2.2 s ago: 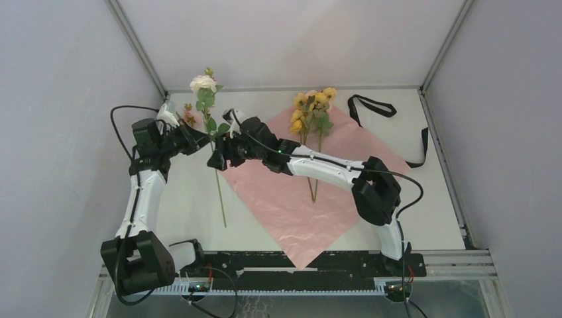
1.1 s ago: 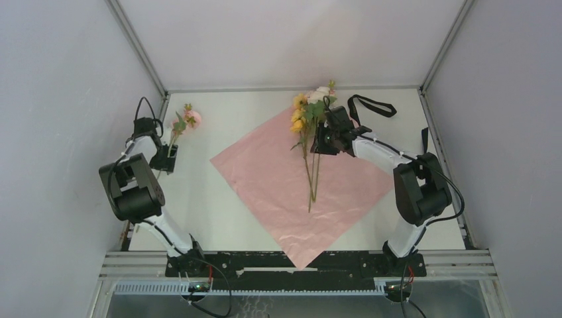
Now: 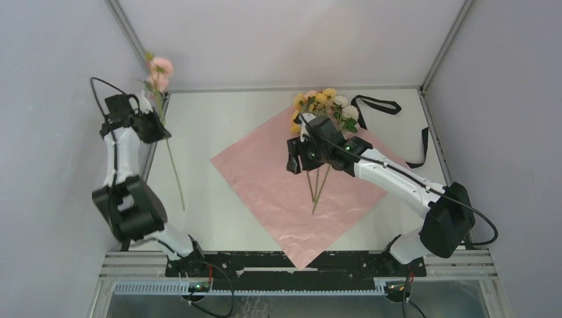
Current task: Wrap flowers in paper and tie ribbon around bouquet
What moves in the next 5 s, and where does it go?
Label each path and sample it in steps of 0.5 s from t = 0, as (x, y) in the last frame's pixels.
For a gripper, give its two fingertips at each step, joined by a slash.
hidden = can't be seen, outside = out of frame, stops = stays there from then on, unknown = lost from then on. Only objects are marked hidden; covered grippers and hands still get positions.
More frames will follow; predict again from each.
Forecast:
white flower stem: (335, 139) (335, 139) (335, 140) (337, 142) (337, 142) (329, 142) (314, 141) stops
pink flower stem: (165, 116) (216, 94) (244, 103) (318, 130) (323, 131) (319, 131) (308, 130) stops
yellow flower bunch: (311, 131) (311, 131) (311, 131) (311, 131) (310, 131) (305, 130) (295, 128) stops
robot's left gripper: (170, 136)/(170, 136) (231, 126)/(231, 126) (224, 129)/(237, 129) (200, 161)/(223, 161) (205, 172)/(226, 172) (225, 170)/(238, 168) (212, 164)/(226, 162) (208, 151)/(225, 155) (223, 167)/(235, 172) (250, 162)/(256, 166) (269, 168)/(273, 172)
robot's right gripper: (288, 169)/(301, 163) (221, 155)/(234, 144) (250, 148)/(250, 148) (308, 146)/(316, 148) (352, 149)/(363, 153) (315, 151)/(323, 152) (308, 152)/(318, 150) (295, 237)/(295, 220) (314, 255)/(307, 239) (310, 246)/(304, 231) (313, 246)/(307, 233)

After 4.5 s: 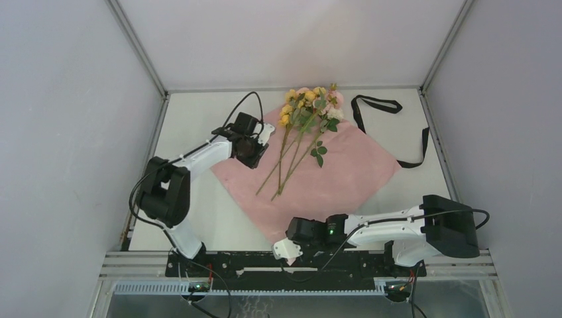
pink and purple wrapping paper: (302, 173) (302, 173) (302, 173) (302, 173) (303, 173) (302, 170) (301, 166) (300, 161) stops
robot's left gripper: (252, 162)/(257, 166) (270, 168)/(274, 172) (286, 169)/(290, 173) (262, 154)/(266, 156) (279, 168)/(282, 171) (281, 171)/(286, 178) (256, 186)/(259, 208) (271, 189)/(273, 211) (273, 193)/(273, 193) stops
robot's right gripper: (310, 246)/(304, 232) (313, 246)/(307, 233) (313, 244)/(307, 231) (313, 243)/(308, 231) (313, 243)/(308, 231) (311, 238)/(310, 234) (309, 226)/(309, 226) (306, 214)/(306, 214) (311, 187)/(315, 181) (309, 204)/(309, 204) (329, 213)/(329, 213)

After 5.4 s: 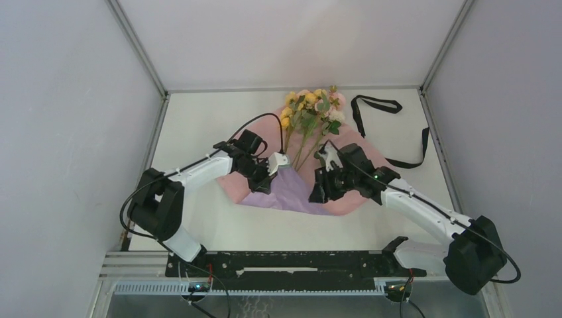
robot's left gripper: (270, 193)/(270, 193) (271, 193)/(271, 193) (263, 185)/(266, 192) (266, 186)/(267, 190) (266, 189)/(267, 191) (264, 193)/(265, 196) (262, 184)/(263, 188) (279, 194)/(280, 197) (275, 202)/(275, 205) (272, 205)/(273, 208) (258, 207)/(258, 211)
robot's right gripper: (310, 199)/(318, 196) (311, 201)/(321, 197) (320, 201)/(320, 201) (321, 200)/(321, 200) (325, 198)/(327, 198) (326, 183)/(328, 182) (333, 189)/(334, 189) (331, 188)/(332, 188) (336, 181)/(338, 180) (335, 200)/(335, 200) (339, 202)/(339, 202)

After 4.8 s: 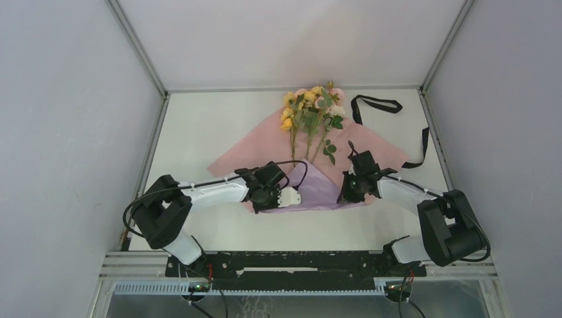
robot's left gripper: (265, 205)/(265, 209) (283, 192)/(283, 192) (312, 197)/(312, 197) (288, 212)/(288, 212) (255, 215)/(255, 215) (276, 196)/(276, 196) (259, 204)/(259, 204) (268, 192)/(268, 192) (284, 196)/(284, 196) stops
robot's right gripper: (339, 201)/(339, 201) (333, 204)/(333, 204) (332, 204)/(332, 204) (334, 205)/(334, 205) (335, 206)/(335, 206) (335, 206)/(335, 206) (336, 207)/(336, 207) (334, 207)/(334, 207) (330, 205)/(330, 205) (310, 209)/(310, 209) (329, 210)/(329, 210)

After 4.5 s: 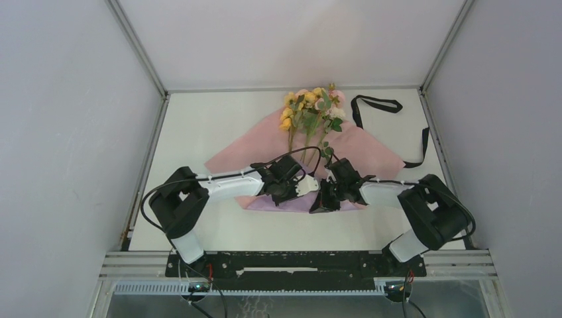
robot's left gripper: (285, 199)/(285, 199) (284, 201)/(284, 201) (284, 201)/(284, 201) (284, 201)/(284, 201) (284, 198)/(284, 198) (316, 182)/(316, 183) (316, 191)/(317, 192) (317, 191)/(317, 191) (317, 190)/(317, 191) (311, 185)/(312, 186) (309, 184)/(310, 185)
robot's right gripper: (311, 211)/(311, 211) (333, 210)/(333, 210) (356, 209)/(356, 209) (350, 209)/(358, 215) (356, 206)/(357, 207) (354, 204)/(354, 204) (349, 197)/(354, 201) (338, 200)/(349, 212) (347, 203)/(347, 204) (341, 195)/(341, 195) (319, 192)/(319, 192)

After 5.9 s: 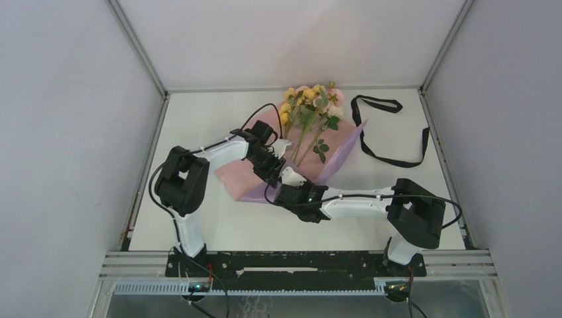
white flower stem: (317, 139) (315, 138) (315, 137) (315, 137) (314, 137) (314, 137) (309, 137) stops
pink and purple wrapping paper: (289, 154) (279, 153) (276, 151) (273, 150) (273, 150) (273, 150) (270, 152) stops
robot's left gripper: (271, 183)/(276, 187) (277, 186)/(277, 186) (268, 178)/(272, 180) (259, 153)/(272, 153) (278, 163)/(285, 160) (279, 159)/(279, 159) (275, 164)/(275, 164) (274, 164)/(274, 164) stops
robot's right gripper: (318, 191)/(318, 191) (300, 186)/(300, 186) (292, 194)/(292, 194) (291, 195)/(291, 195) (291, 195)/(291, 195) (291, 197)/(292, 194) (290, 204)/(293, 196) (285, 185)/(286, 184) (284, 213)/(284, 213) (303, 171)/(319, 172) (304, 176)/(306, 176)

